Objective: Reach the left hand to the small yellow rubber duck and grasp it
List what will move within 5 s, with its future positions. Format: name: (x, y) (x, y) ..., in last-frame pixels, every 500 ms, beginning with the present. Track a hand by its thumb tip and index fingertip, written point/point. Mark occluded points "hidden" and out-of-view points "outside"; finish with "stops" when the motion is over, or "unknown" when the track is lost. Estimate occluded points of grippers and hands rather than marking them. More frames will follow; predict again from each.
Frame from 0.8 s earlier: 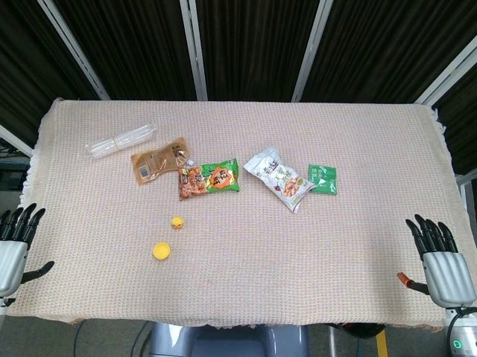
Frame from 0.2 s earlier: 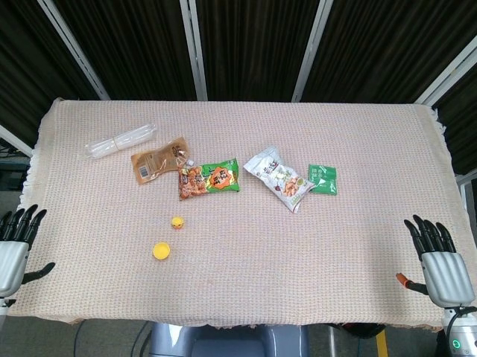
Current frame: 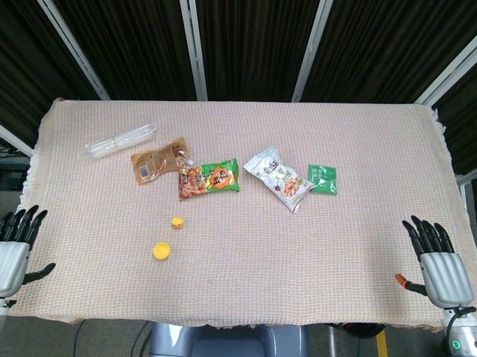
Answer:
small yellow rubber duck: (177, 222) (177, 222) (177, 222) (177, 222) (178, 223) (179, 223) (173, 231) (158, 242) (155, 247) (159, 249) (162, 250)
left robot hand: (54, 265)/(46, 211) (72, 257)/(73, 216) (121, 241)/(124, 208) (163, 229)/(168, 202) (174, 232)/(181, 206) (176, 230)/(182, 208) (169, 239)/(176, 219) (155, 249)/(162, 231) (152, 254)/(158, 238) (157, 256)/(162, 241) (146, 256)/(154, 228)

